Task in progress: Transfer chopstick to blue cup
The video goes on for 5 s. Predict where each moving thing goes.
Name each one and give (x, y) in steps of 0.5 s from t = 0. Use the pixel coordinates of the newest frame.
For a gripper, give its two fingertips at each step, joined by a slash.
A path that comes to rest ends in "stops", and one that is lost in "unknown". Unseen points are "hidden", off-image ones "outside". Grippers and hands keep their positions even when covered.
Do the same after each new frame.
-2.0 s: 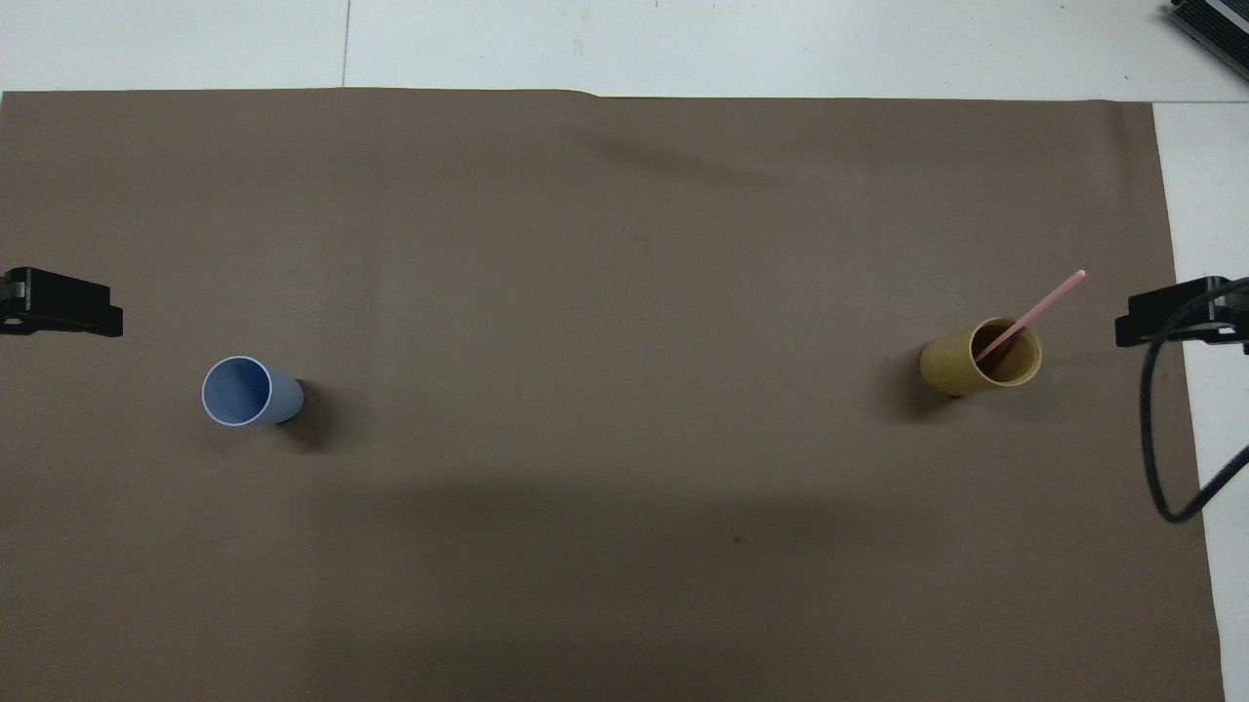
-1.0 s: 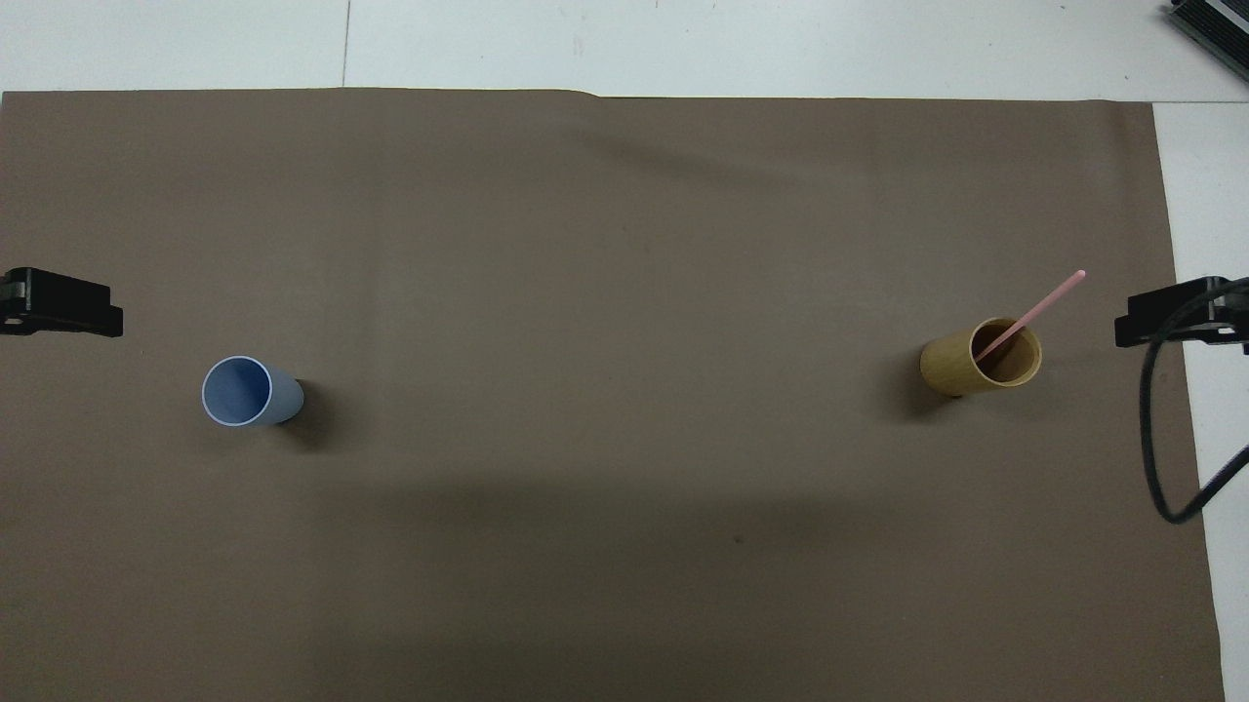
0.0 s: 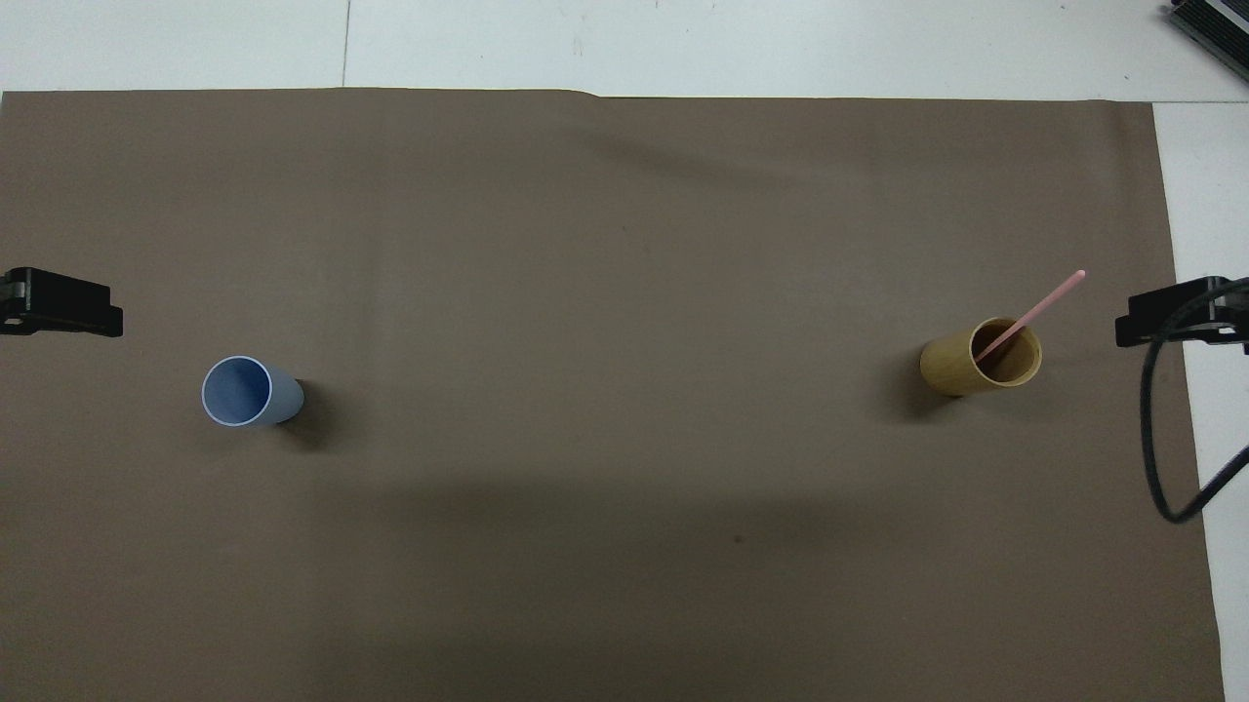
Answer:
robot's left gripper: (109, 322)/outside (108, 322)/outside (108, 322)/outside (109, 323)/outside (113, 325)/outside (110, 325)/outside (108, 325)/outside (110, 328)/outside (146, 396)/(45, 408) (191, 418)/(105, 429) (201, 412)/(118, 422)

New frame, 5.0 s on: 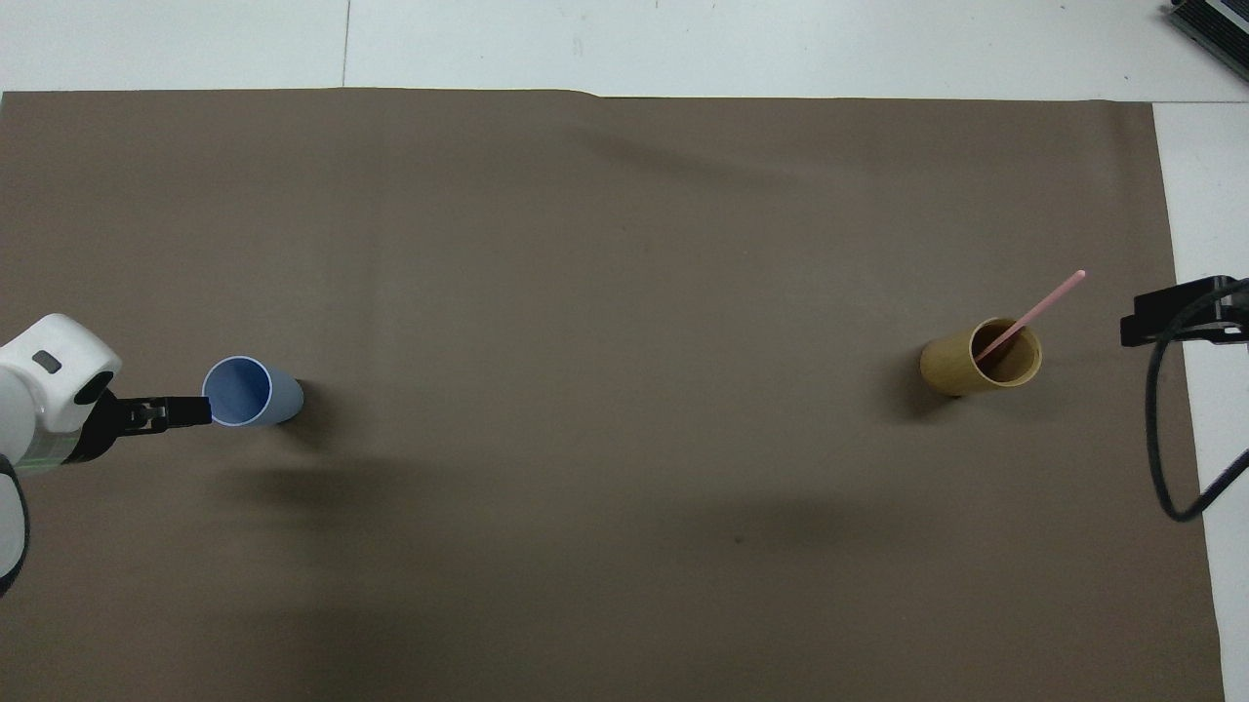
blue cup: (252, 392) (252, 392) (252, 392) (248, 396) (263, 390) (372, 387) (521, 419) (563, 427) (559, 411) (553, 406) (549, 401)
robot's left gripper: (202, 411)/(119, 422) (222, 392)/(144, 402) (229, 391)/(165, 400) (213, 405)/(195, 407) (214, 392)/(211, 392) (363, 393)/(359, 394) (512, 434)/(509, 436) (528, 428)/(525, 429) (528, 418)/(525, 419) (523, 416)/(519, 418) (539, 410)/(503, 423)

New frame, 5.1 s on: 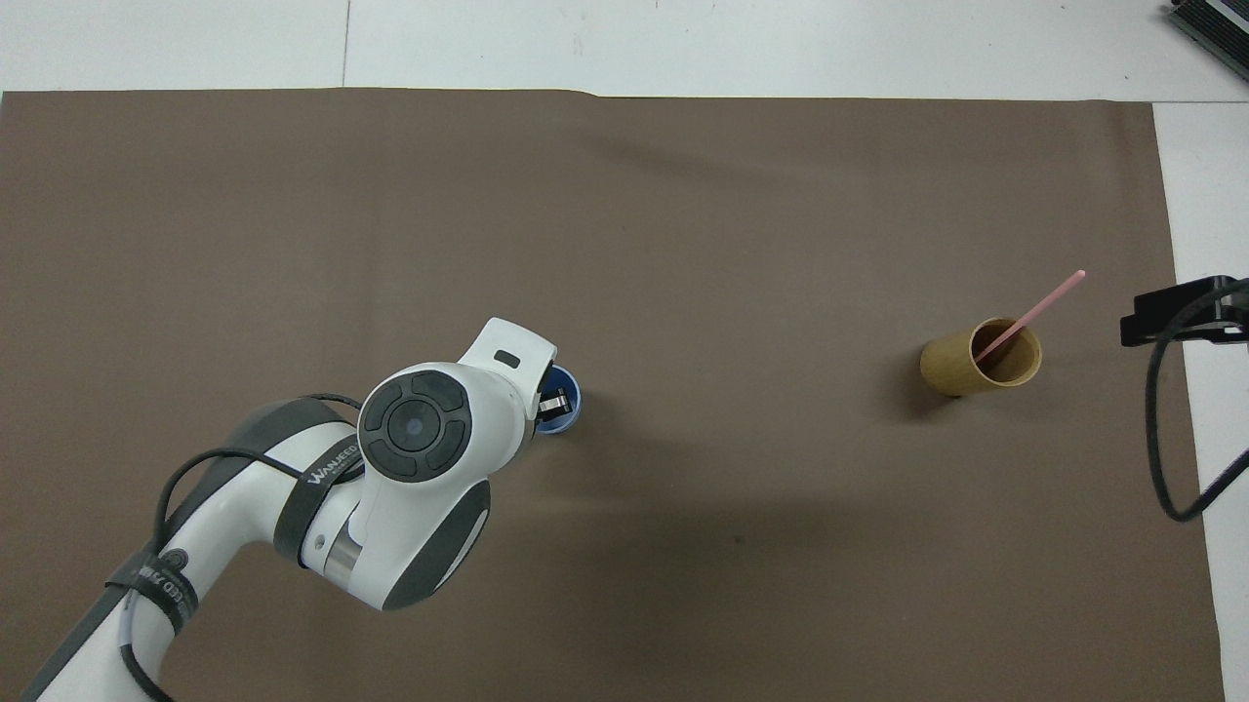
robot's left gripper: (539, 409)/(502, 422) (541, 390)/(464, 416) (340, 352)/(240, 361) (169, 359)/(58, 373) (134, 391)/(20, 400) (98, 402)/outside stops
robot's right gripper: outside/(1137, 332) outside/(1137, 332) outside/(1137, 332) outside/(1137, 332) outside/(1137, 332) outside/(1137, 332) outside/(1137, 332) outside/(1137, 332) outside/(1142, 317) (1184, 272)/(1084, 264) (1123, 279)/(1040, 269)

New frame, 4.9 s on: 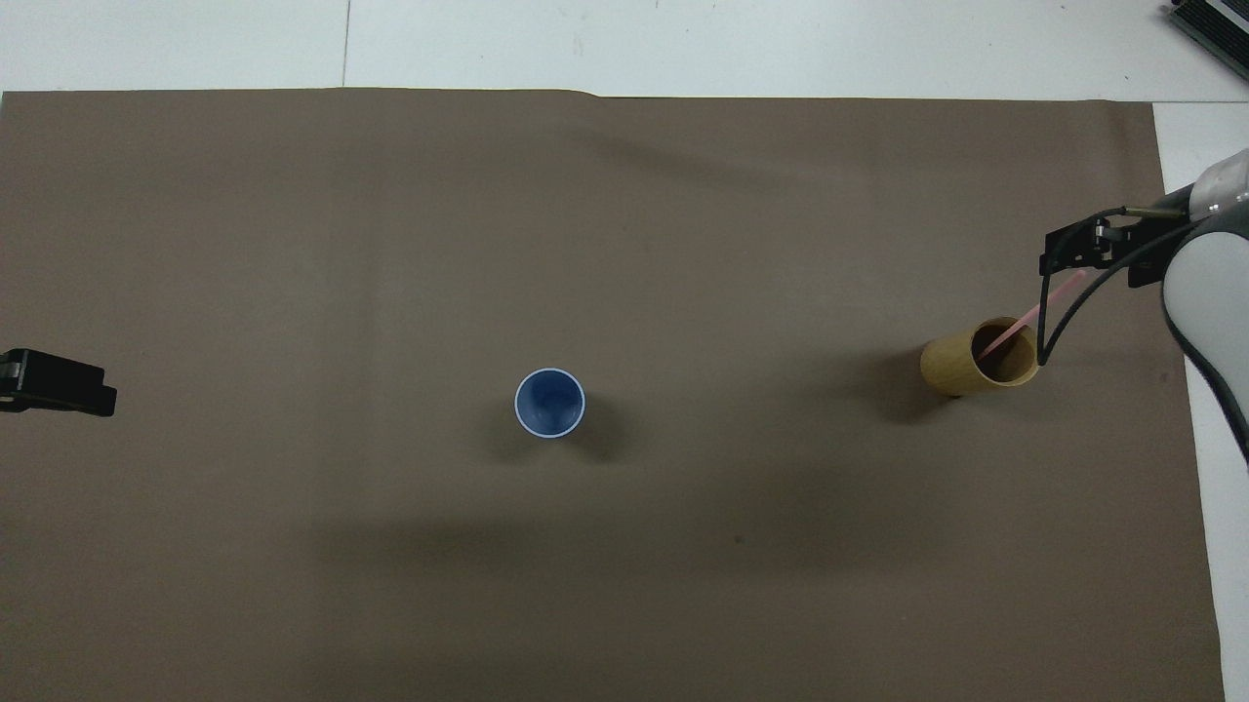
pink chopstick: (1017, 328) (1017, 328) (1021, 328) (1044, 328) (973, 332) (838, 348) (696, 375) (589, 381) (570, 370) (575, 374) (575, 378)
robot's right gripper: (1129, 278)/(1045, 268) (1087, 287)/(1030, 281) (1063, 286)/(1056, 285) (1102, 276)/(1094, 275) (1094, 279)/(1085, 278) (871, 306)/(861, 304) (694, 357)/(685, 354) (595, 350)/(586, 347) (593, 336)/(585, 333) (597, 339)/(589, 337) (598, 355)/(580, 351)

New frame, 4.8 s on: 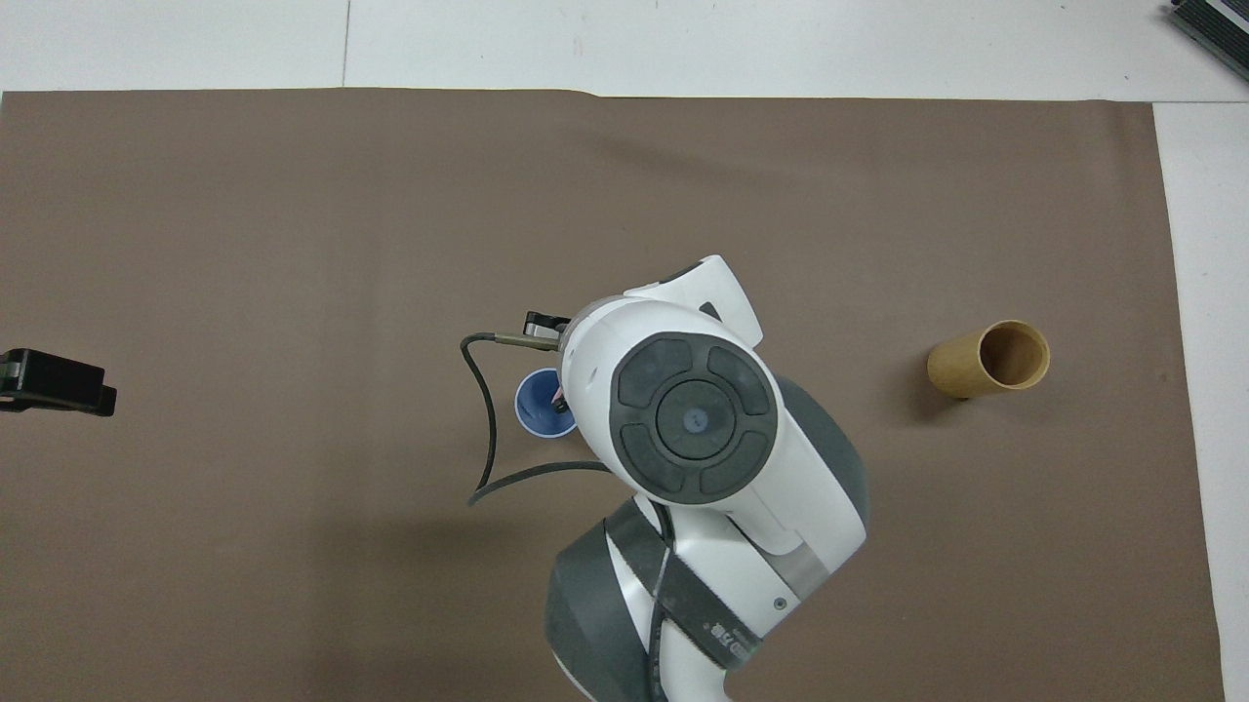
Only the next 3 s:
robot's right gripper: (591, 350)/(583, 348) (610, 357)/(568, 348) (661, 350)/(570, 327) (876, 335)/(772, 310) (1072, 341)/(952, 336) (1162, 351)/(1034, 342) (1178, 339)/(1052, 332)

